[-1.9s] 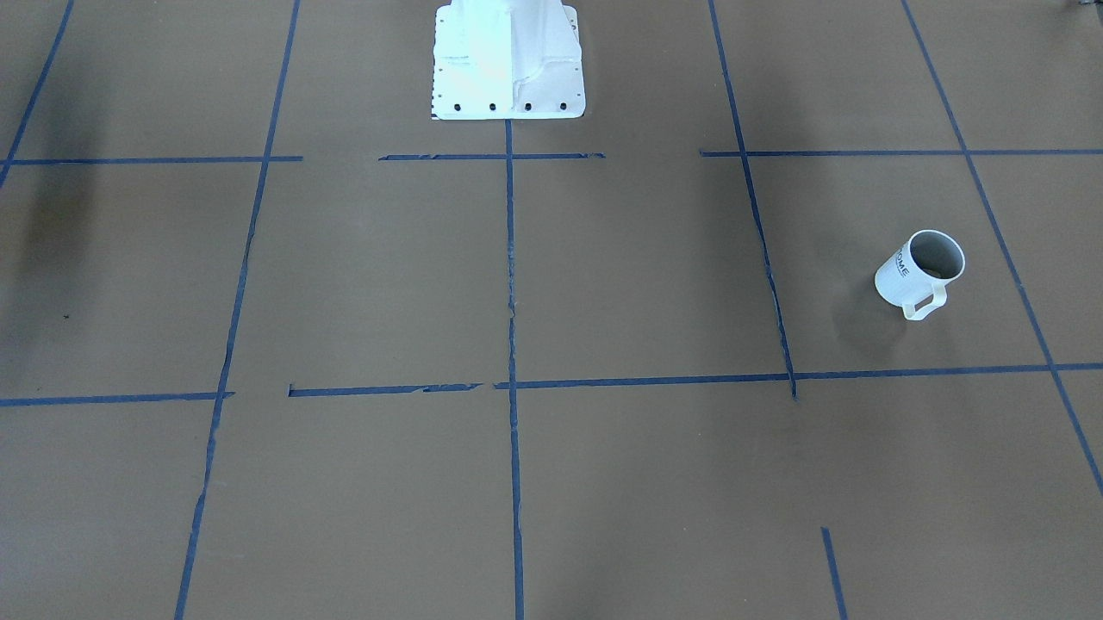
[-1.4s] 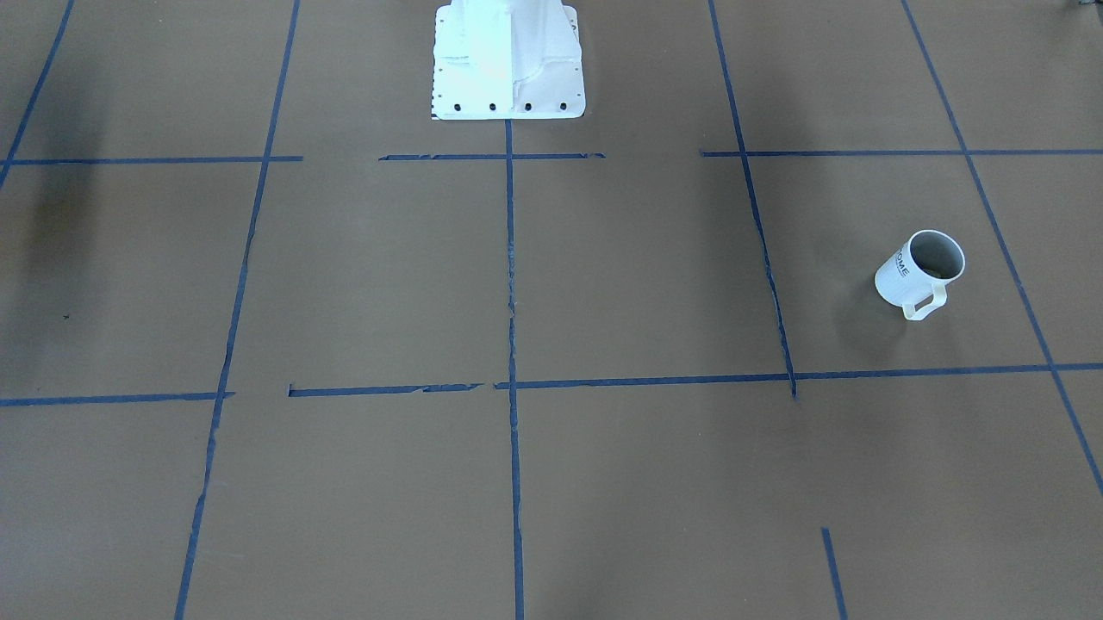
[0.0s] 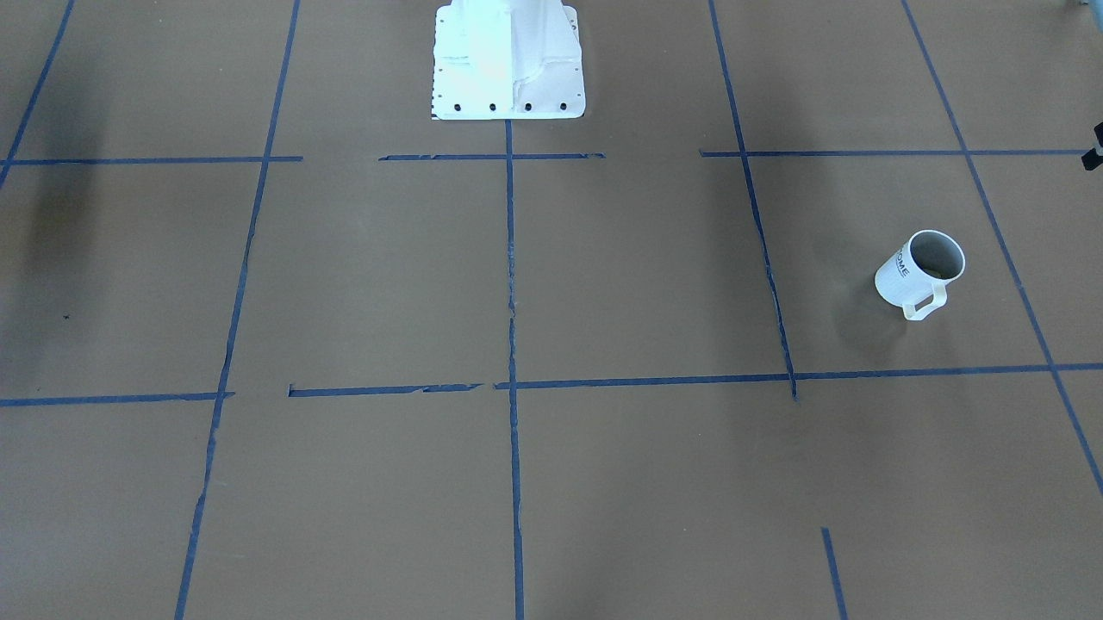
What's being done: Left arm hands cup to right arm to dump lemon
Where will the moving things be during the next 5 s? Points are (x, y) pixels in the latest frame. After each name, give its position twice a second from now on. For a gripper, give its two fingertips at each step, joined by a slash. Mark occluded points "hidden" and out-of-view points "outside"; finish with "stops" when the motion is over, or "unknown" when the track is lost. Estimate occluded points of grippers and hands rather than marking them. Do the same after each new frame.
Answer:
white mug: (919, 272) (919, 272) (918, 272) (917, 273) (909, 276) (839, 294) (738, 296) (673, 270) (608, 245) (567, 221) (541, 196)
yellow-green lemon: hidden hidden hidden hidden hidden hidden hidden hidden (584, 238) (567, 223) (541, 199)
robot's left gripper: outside/(1085, 167) (1056, 244)/(1002, 242) (985, 268)/(933, 265) (975, 266)/(931, 264) (940, 273)/(936, 272) (881, 293)/(878, 293) (766, 291)/(763, 291) (677, 271)/(674, 272) (633, 241)/(630, 242) (574, 196)/(571, 197) (550, 172)/(547, 173)
robot's right gripper: outside outside outside outside outside (135, 252)/(64, 283) (340, 239)/(276, 274) (470, 169)/(409, 204) (519, 146)/(456, 175) (527, 157)/(461, 182) (529, 165)/(464, 188)

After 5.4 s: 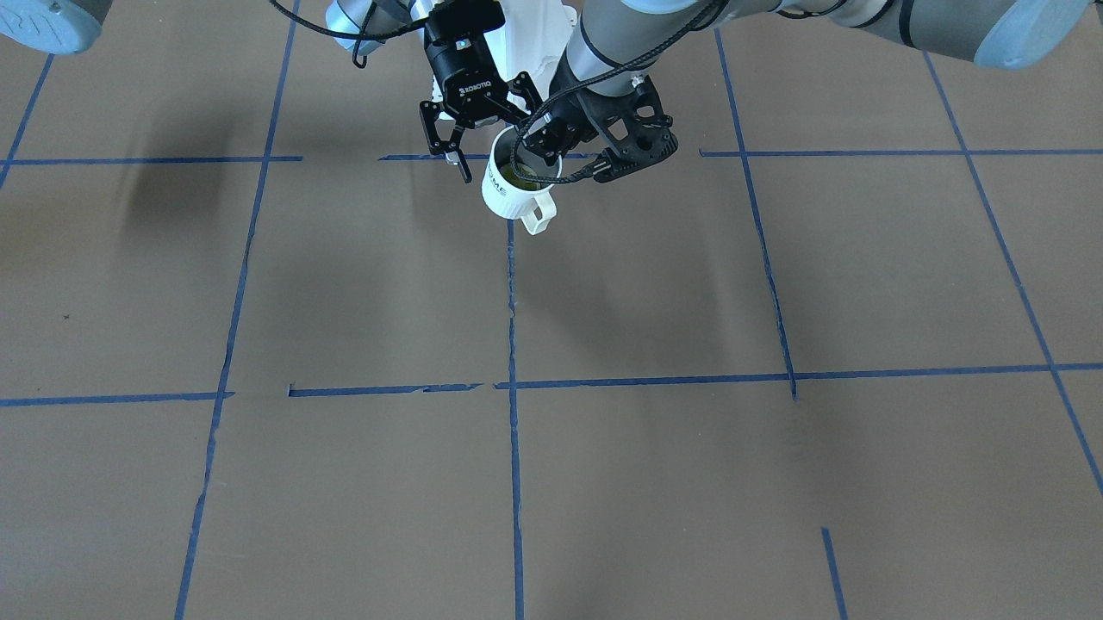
white mug: (519, 176) (513, 169) (506, 163) (480, 158) (380, 153) (280, 149) (180, 152) (82, 164) (3, 174) hidden hidden
yellow-green lemon: (519, 179) (513, 172) (508, 165) (503, 160) hidden hidden hidden hidden hidden hidden hidden
robot's left gripper: (541, 163)/(538, 164) (535, 156)/(532, 157) (526, 147)/(523, 148) (526, 140)/(514, 144) (550, 100)/(491, 112) (571, 98)/(503, 110) (587, 108)/(520, 122) (593, 112)/(527, 127) stops
robot's right gripper: (529, 169)/(464, 191) (527, 172)/(463, 194) (526, 175)/(464, 196) (523, 181)/(467, 199) (515, 178)/(460, 196) (388, 178)/(330, 203) (173, 162)/(124, 199) (36, 168)/(13, 210) outside outside outside

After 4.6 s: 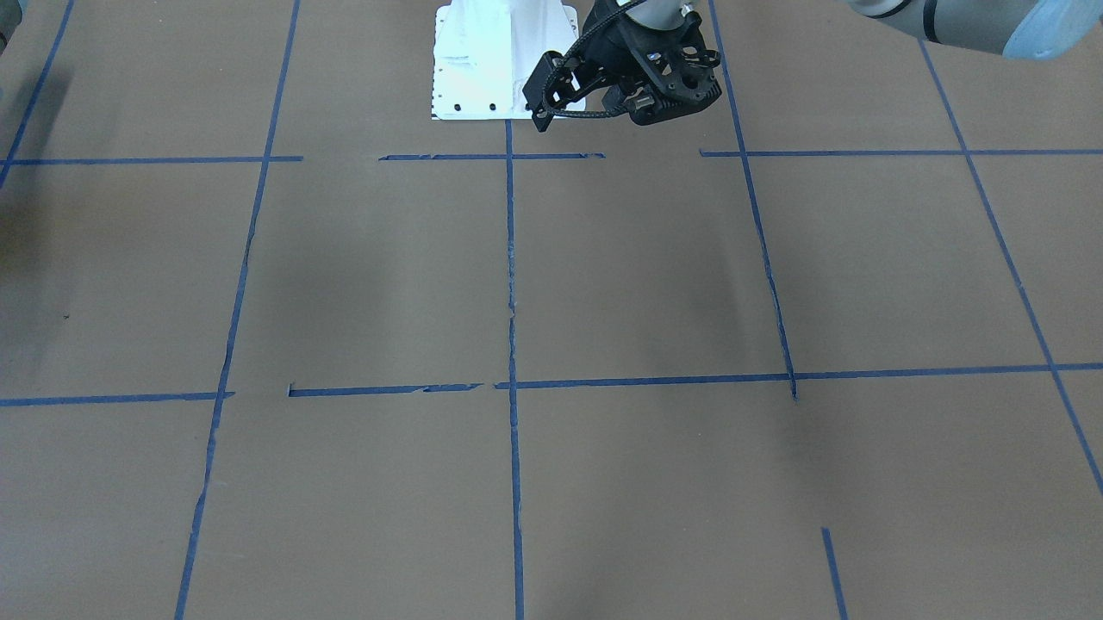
robot's left gripper: (598, 115)/(533, 131) (596, 112)/(530, 128) (593, 112)/(527, 126) (597, 121)/(530, 136) (600, 131)/(533, 146) (597, 129)/(529, 143) (596, 130)/(527, 143) (597, 131)/(529, 145) (598, 131)/(530, 145) (601, 134)/(534, 149) (606, 137)/(540, 153)
robot's right gripper: outside outside outside outside outside outside outside outside outside outside (112, 184)/(117, 219)

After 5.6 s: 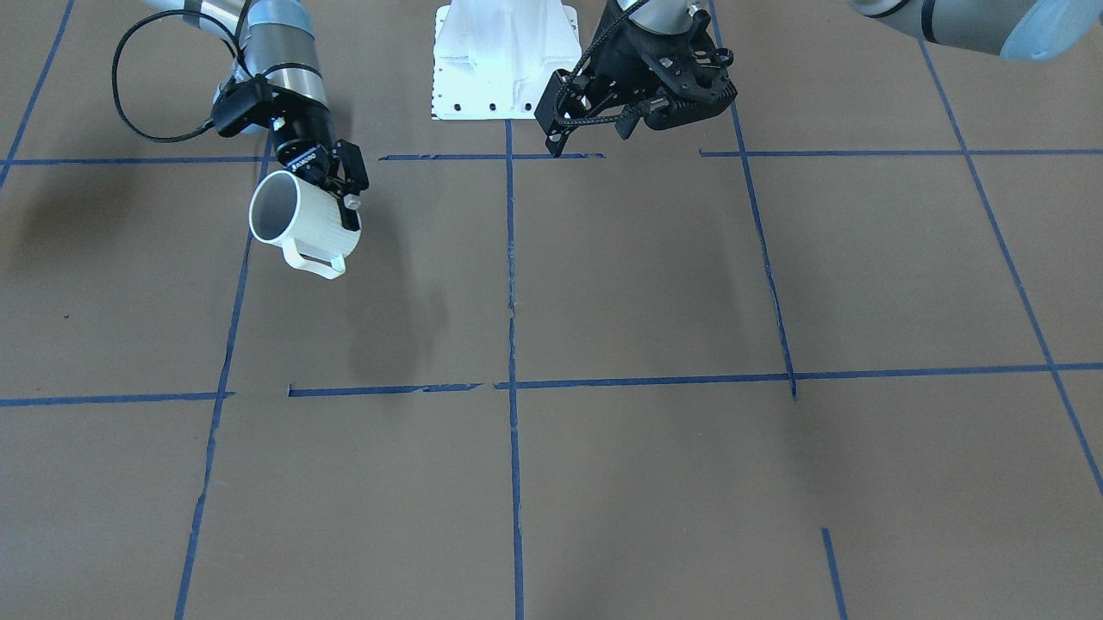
white mug: (305, 220) (380, 236) (440, 244) (469, 236) (498, 229) (502, 226) (501, 225) (519, 220) (581, 208) (643, 197) (712, 192)
robot's left gripper: (613, 141)/(548, 159) (608, 147)/(542, 164) (582, 166)/(513, 186) (545, 190)/(474, 218) (552, 198)/(489, 226) (553, 201)/(496, 227) (532, 210)/(514, 218) (525, 202)/(520, 203) (524, 181)/(521, 182) (609, 172)/(605, 173) (755, 185)/(752, 185)
robot's right gripper: (336, 245)/(290, 269) (444, 282)/(380, 293) (497, 281)/(432, 284) (522, 259)/(459, 262) (528, 258)/(463, 261) (532, 262)/(464, 265) (530, 265)/(462, 268) (533, 260)/(459, 263) (514, 263)/(445, 266) (497, 278)/(425, 289) (383, 326)/(306, 343)

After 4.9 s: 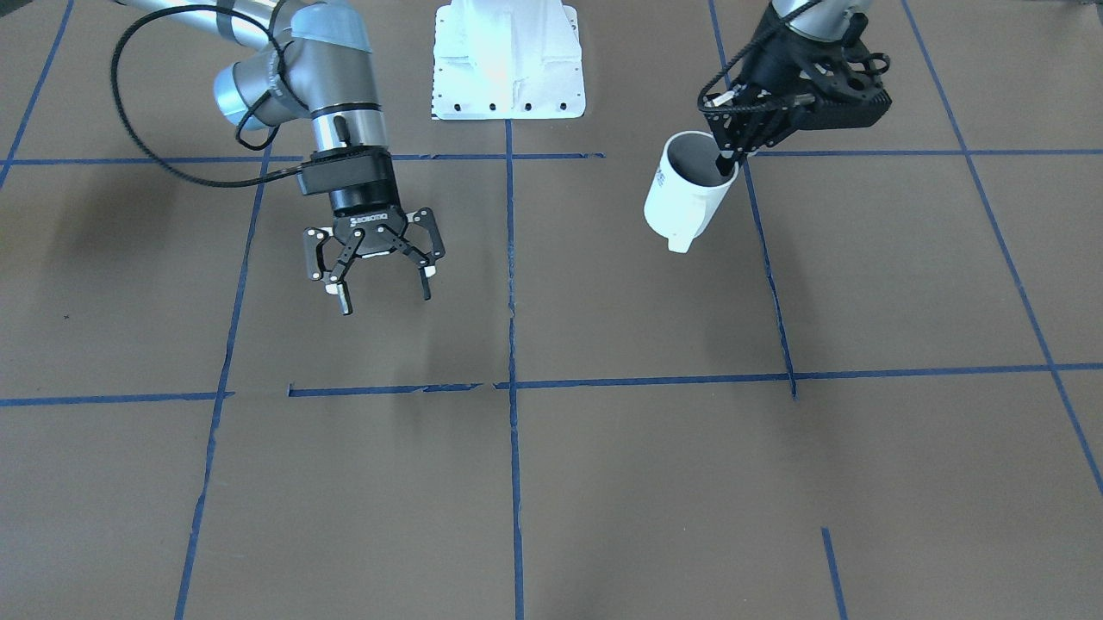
white mug: (689, 188) (780, 204) (871, 219) (918, 240) (920, 264) stops
robot's left gripper: (720, 177)/(717, 177) (851, 205)/(848, 205) (940, 210)/(937, 210) (951, 236)/(949, 237) (953, 250)/(949, 251) (972, 241)/(934, 254) (1049, 233)/(996, 238) outside/(1064, 202) outside outside outside
robot's right gripper: (419, 314)/(344, 330) (208, 346)/(123, 367) outside outside outside outside outside outside outside outside outside

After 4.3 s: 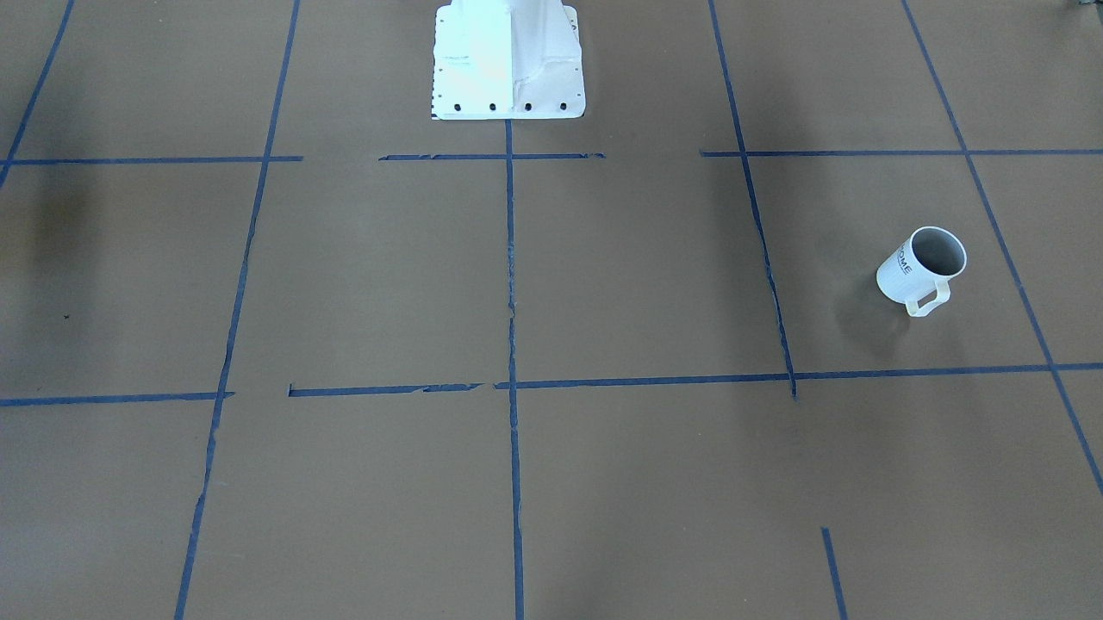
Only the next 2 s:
robot's left gripper: outside outside outside outside outside/(1101, 122)

